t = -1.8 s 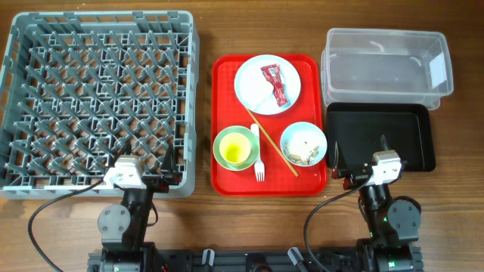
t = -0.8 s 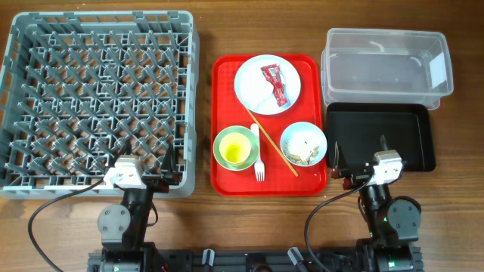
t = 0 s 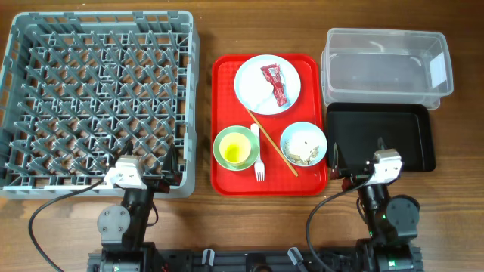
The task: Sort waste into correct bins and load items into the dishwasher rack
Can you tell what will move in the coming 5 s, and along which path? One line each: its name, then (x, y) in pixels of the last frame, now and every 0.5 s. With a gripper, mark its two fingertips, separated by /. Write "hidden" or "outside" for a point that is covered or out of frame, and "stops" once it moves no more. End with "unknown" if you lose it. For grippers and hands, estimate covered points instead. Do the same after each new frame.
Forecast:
crumpled white napkin: (258, 92) (258, 92) (258, 92) (258, 92) (258, 92) (258, 92) (258, 92) hidden hidden hidden (349, 75)
robot's left gripper: (132, 143)/(171, 145) (131, 137)/(169, 136) (131, 111)/(169, 106) (138, 115)/(175, 109) (131, 121)/(169, 113) (128, 123)/(166, 113) stops
robot's right gripper: (337, 143)/(378, 138) (335, 123)/(375, 120) (327, 101)/(365, 97) (320, 103)/(356, 98) (324, 100)/(362, 96) (310, 78)/(348, 71) (256, 70)/(287, 62) (249, 90)/(270, 91) (260, 96)/(266, 97) (265, 98)/(265, 98) (335, 47)/(336, 47)

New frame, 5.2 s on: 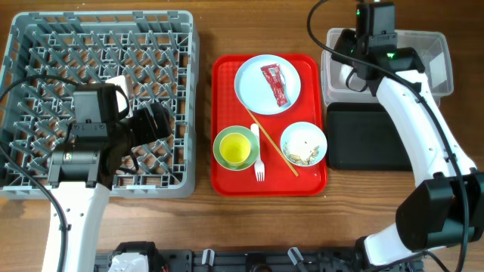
crumpled white napkin: (349, 75) hidden (355, 62) hidden (355, 62) hidden hidden hidden (355, 62) stops
red wrapper: (275, 84) (275, 84) (275, 84) (302, 44) (328, 52) (337, 69) stops
light blue bowl: (303, 144) (303, 144) (303, 144) (303, 144) (303, 144) (303, 144) (303, 144) (303, 146) (303, 148) (308, 144) (328, 124)
robot's right gripper: (342, 42)/(357, 47) (280, 55)/(302, 53) (271, 91)/(288, 89) (284, 79)/(284, 79) (354, 56)/(366, 63) (334, 71)/(362, 80) (295, 119)/(320, 117) (275, 150)/(293, 146) (279, 157)/(283, 156) (284, 151)/(285, 151) (311, 113)/(311, 113)

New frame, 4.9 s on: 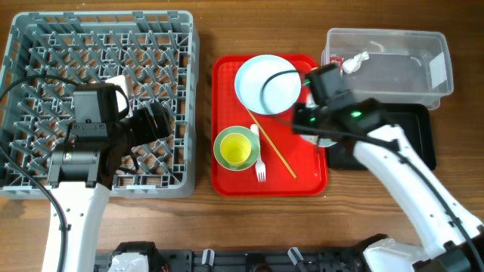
light blue bowl: (321, 124) (355, 126) (366, 119) (376, 112) (386, 108) (370, 109) (349, 100) (331, 99) (358, 109) (365, 104) (370, 101)
robot's right gripper: (301, 118)/(301, 118) (346, 113)/(346, 113) (364, 110)/(364, 111) (385, 96)/(385, 96) (407, 96)/(407, 96) (385, 97)/(385, 97) (345, 93)/(345, 93) (318, 100)/(318, 100) (352, 98)/(352, 98) (375, 97)/(375, 97) (384, 89)/(383, 89)

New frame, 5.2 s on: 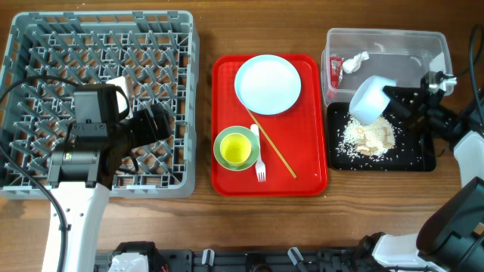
light blue bowl: (371, 100) (360, 103) (309, 83) (293, 78) (280, 83) (268, 87) stops
yellow cup: (235, 148) (235, 148) (235, 148) (235, 148) (235, 148) (235, 148) (235, 148) (238, 146) (249, 128) (259, 91) (238, 88)
robot's left gripper: (128, 126)/(166, 115) (128, 126)/(166, 115) (128, 126)/(166, 115) (128, 125)/(166, 115) (128, 125)/(166, 115) (128, 125)/(166, 115) (128, 125)/(166, 115) (128, 126)/(166, 115) (129, 125)/(167, 115) (173, 96)/(200, 88) (227, 88)/(237, 95)
robot's right gripper: (384, 90)/(383, 90) (364, 101)/(364, 101) (297, 86)/(297, 86) (273, 63)/(273, 63) (256, 90)/(263, 88) (257, 85)/(273, 81) (241, 138)/(254, 133) (249, 149)/(250, 149) (260, 127)/(260, 127) (279, 86)/(280, 86) (253, 89)/(253, 89)

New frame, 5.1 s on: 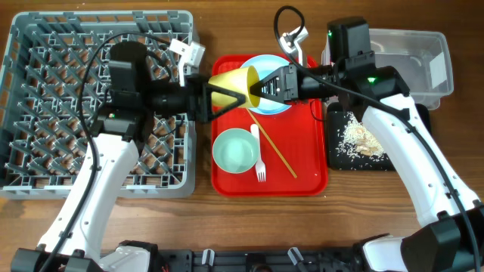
yellow cup: (234, 88) (237, 89) (238, 89) (239, 86) (212, 90) (148, 110) (112, 128) (113, 130) (123, 124) stops
robot's left gripper: (235, 89)/(243, 100) (241, 94)/(245, 103) (242, 95)/(246, 103) (242, 95)/(245, 102) (220, 94)/(230, 95) (129, 126)/(144, 113) (104, 147)/(121, 132) (104, 148)/(122, 133) (114, 140)/(132, 128) (106, 145)/(138, 123) (138, 109)/(172, 97)
robot's right gripper: (252, 90)/(252, 90) (251, 92)/(251, 92) (252, 92)/(252, 92) (251, 92)/(252, 93) (276, 84)/(281, 87) (299, 100)/(305, 103) (303, 101)/(310, 103) (303, 101)/(310, 103) (303, 102)/(310, 104) (304, 104)/(311, 107) (318, 109)/(333, 114)

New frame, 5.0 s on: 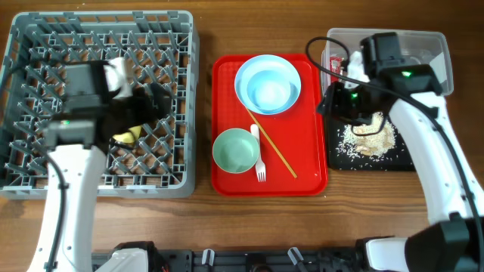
green bowl: (235, 150) (235, 150) (235, 150) (234, 149) (231, 127) (196, 92) (164, 76) (148, 81) (143, 86) stops
robot's left gripper: (138, 109)/(172, 97) (228, 132)/(263, 142) (246, 158)/(262, 164) (255, 157)/(255, 157) (263, 135)/(263, 135) (200, 80)/(200, 80) (157, 71)/(157, 71) (140, 71)/(140, 70) (103, 96)/(103, 74) (117, 80)/(135, 65) (202, 51)/(241, 56)
robot's right gripper: (318, 109)/(333, 114) (333, 102)/(363, 113) (333, 102)/(364, 113) (333, 103)/(364, 114) (333, 103)/(364, 115) (333, 103)/(364, 115) (333, 103)/(364, 115) (333, 104)/(364, 115) (334, 105)/(364, 116) (339, 105)/(371, 119) (363, 108)/(399, 131)

